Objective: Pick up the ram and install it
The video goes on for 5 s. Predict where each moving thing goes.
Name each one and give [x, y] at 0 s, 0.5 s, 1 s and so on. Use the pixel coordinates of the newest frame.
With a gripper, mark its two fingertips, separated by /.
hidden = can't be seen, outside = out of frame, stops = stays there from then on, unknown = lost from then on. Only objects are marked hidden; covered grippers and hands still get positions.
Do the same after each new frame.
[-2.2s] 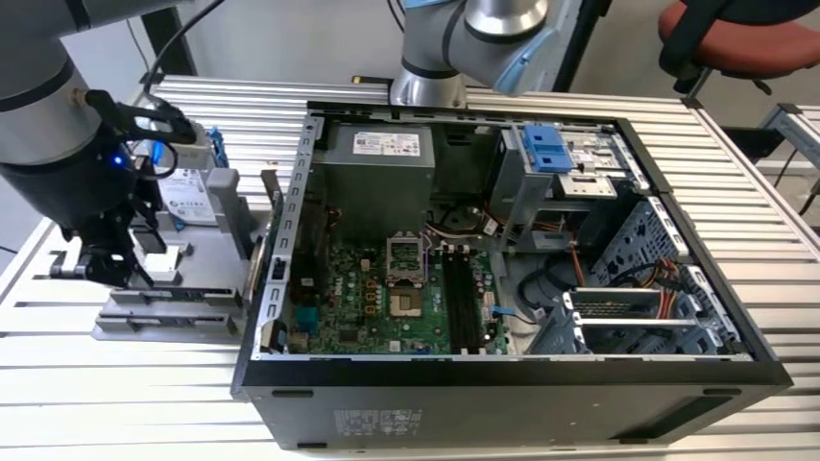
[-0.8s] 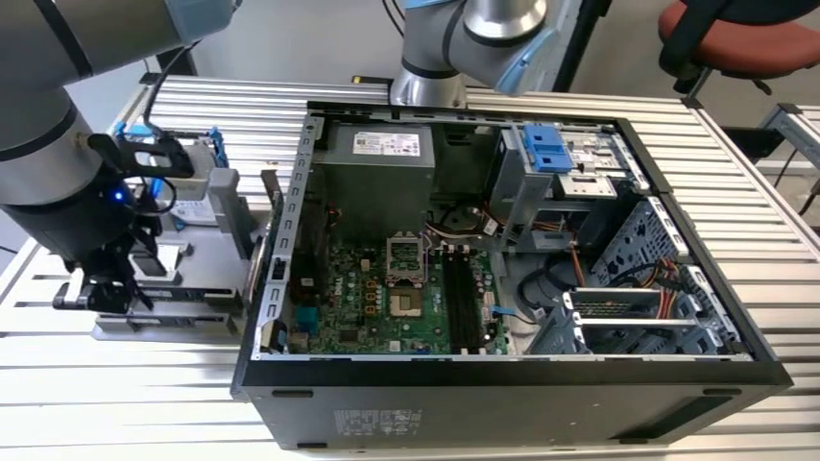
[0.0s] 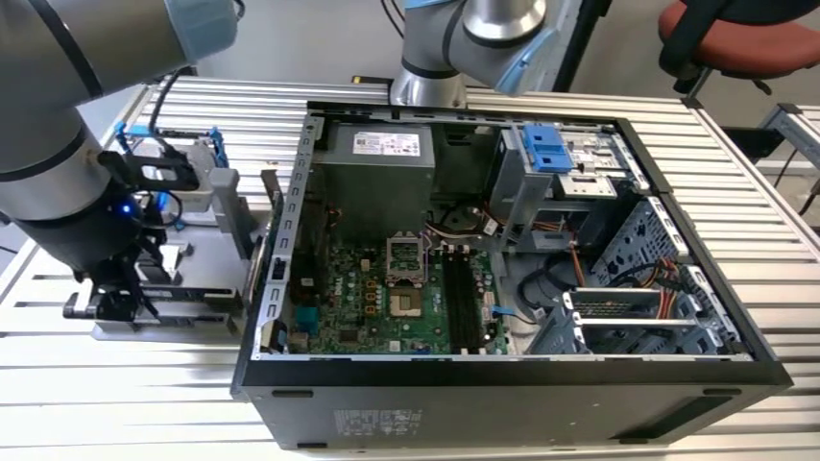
gripper: [161, 258]/[132, 330] [164, 263]/[136, 335] [167, 268]/[140, 339] [173, 273]/[147, 343] [177, 278]/[152, 347] [178, 279]/[153, 349] [178, 279]/[153, 349] [177, 282]/[151, 352] [174, 297]/[159, 338] [169, 319]/[169, 319] [169, 319]/[169, 319]

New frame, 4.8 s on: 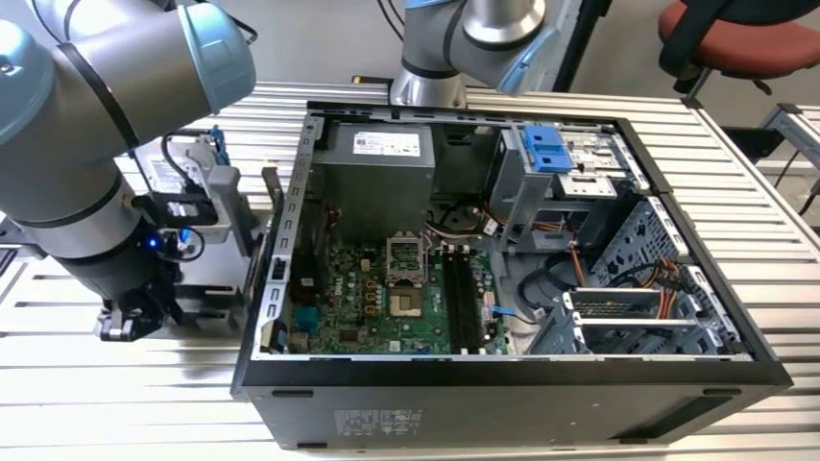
RAM stick: [167, 315] [163, 313] [158, 307] [150, 295] [142, 283] [136, 269] [129, 255] [121, 242] [110, 227] [97, 212] [88, 202]
gripper: [169, 319]/[169, 319] [169, 318]/[169, 318] [162, 309]/[162, 309] [155, 297]/[155, 297] [148, 285]/[148, 285] [142, 273]/[142, 273] [133, 259]/[133, 259] [123, 245]/[123, 245] [113, 229]/[113, 229] [101, 211]/[101, 211] [93, 199]/[93, 199]

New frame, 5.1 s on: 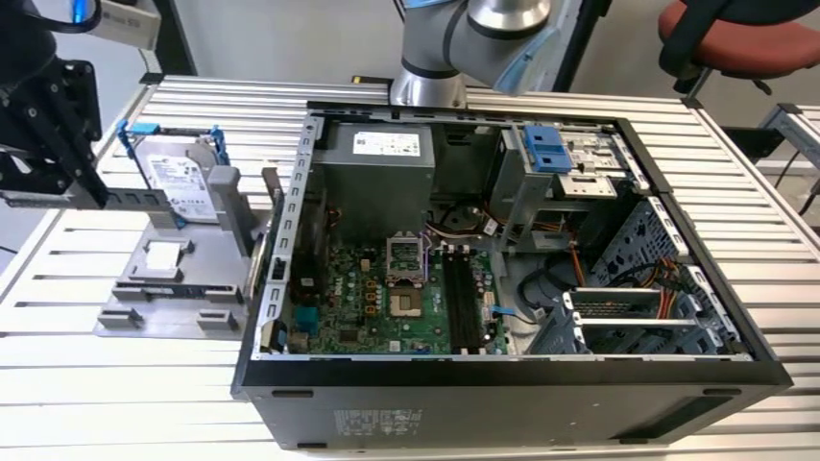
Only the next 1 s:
RAM stick: [87, 200] [105, 200] [132, 200]
gripper: [93, 199]/[93, 199] [112, 199]/[112, 199] [141, 199]/[141, 199]

